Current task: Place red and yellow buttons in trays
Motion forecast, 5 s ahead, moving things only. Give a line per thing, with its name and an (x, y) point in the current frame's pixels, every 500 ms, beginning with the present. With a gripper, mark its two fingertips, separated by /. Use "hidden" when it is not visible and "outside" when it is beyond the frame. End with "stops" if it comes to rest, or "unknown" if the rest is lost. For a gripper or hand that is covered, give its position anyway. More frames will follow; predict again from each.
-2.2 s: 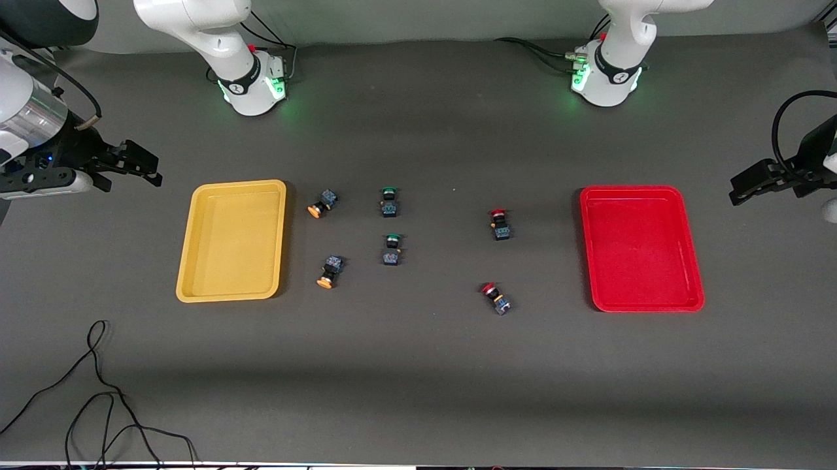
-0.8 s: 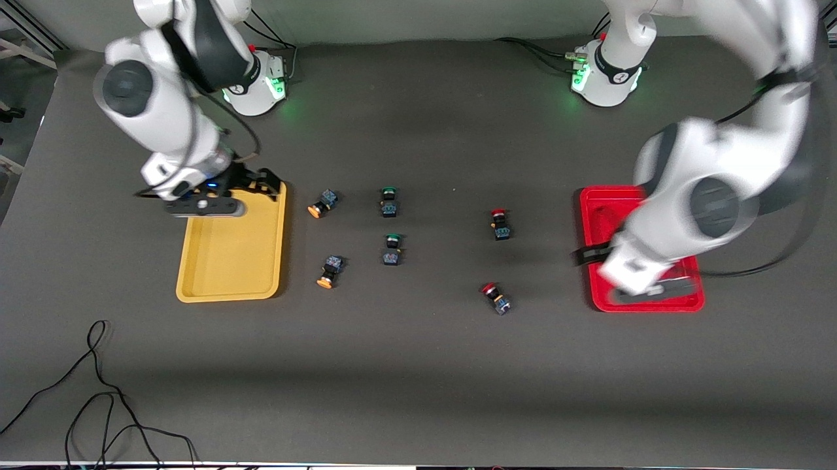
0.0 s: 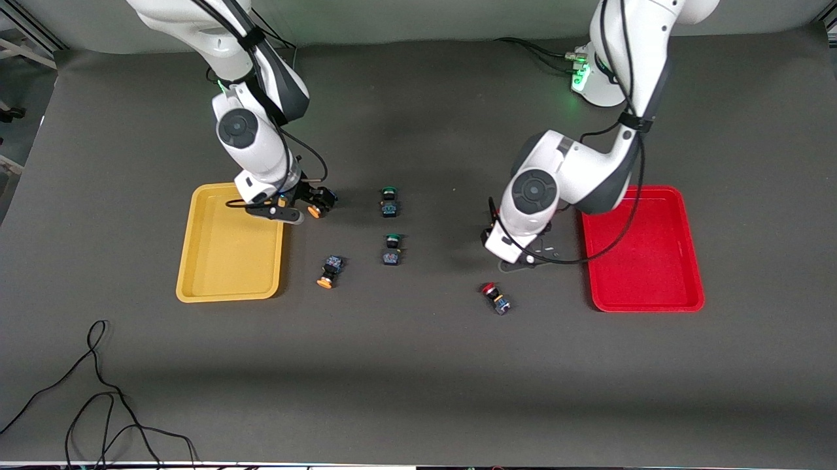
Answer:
yellow push button: (323, 204) (323, 204) (323, 204) (322, 205) (297, 206) (254, 207) (239, 210) (242, 212) (240, 214) (239, 217) hidden
red push button: hidden hidden hidden hidden hidden (671, 184) (633, 200) (615, 208) (616, 209) (616, 209) hidden
robot's left gripper: (496, 243)/(531, 234) (484, 233)/(517, 226) (487, 230)/(515, 225) (503, 229)/(518, 225) (597, 215)/(615, 207) (686, 187)/(705, 180) (621, 207)/(636, 202) (605, 215)/(629, 208) (615, 222)/(655, 209) (525, 278)/(556, 254) (497, 307)/(517, 278)
robot's right gripper: (294, 203)/(327, 208) (307, 201)/(336, 209) (309, 199)/(336, 208) (318, 203)/(330, 207) (303, 203)/(316, 207) (236, 207)/(249, 211) (237, 211)/(249, 214) (238, 211)/(250, 214) (229, 213)/(242, 217) (217, 218)/(247, 226) (262, 232)/(294, 242)

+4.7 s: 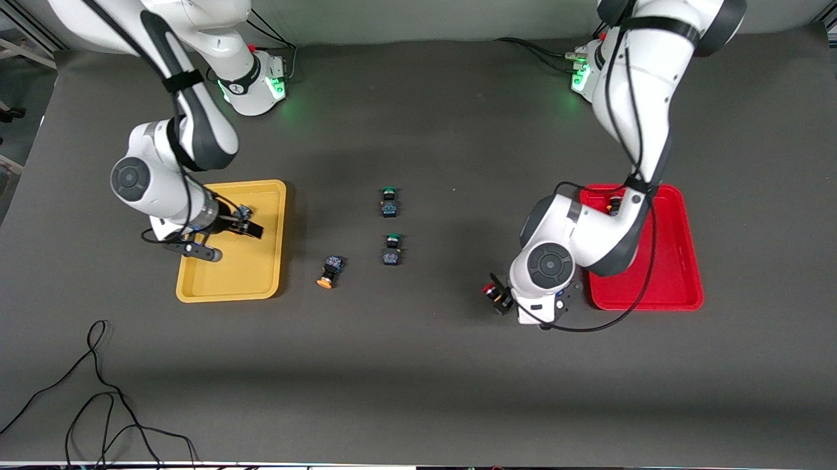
yellow push button: (330, 272) (330, 272) (330, 272) (330, 272) (323, 277) (262, 269) (226, 260) (237, 261) stops
red push button: (496, 298) (496, 298) (496, 298) (498, 297) (570, 273) (671, 215) (680, 221) (658, 243) stops
robot's left gripper: (506, 300)/(528, 272) (492, 313)/(510, 284) (490, 313)/(505, 292) (497, 305)/(504, 296) (566, 280)/(577, 269) (683, 218)/(697, 208) (675, 226)/(687, 219) (652, 248)/(663, 241) (663, 252)/(693, 235) (727, 229)/(770, 209) (750, 217)/(803, 204)
robot's right gripper: (228, 227)/(259, 235) (295, 240)/(327, 253) (316, 253)/(346, 266) (318, 258)/(342, 267) (320, 265)/(334, 271) (258, 258)/(274, 263) (221, 250)/(234, 255) (235, 252)/(248, 256) (226, 255)/(251, 263) (188, 253)/(223, 263) (124, 206)/(168, 209)

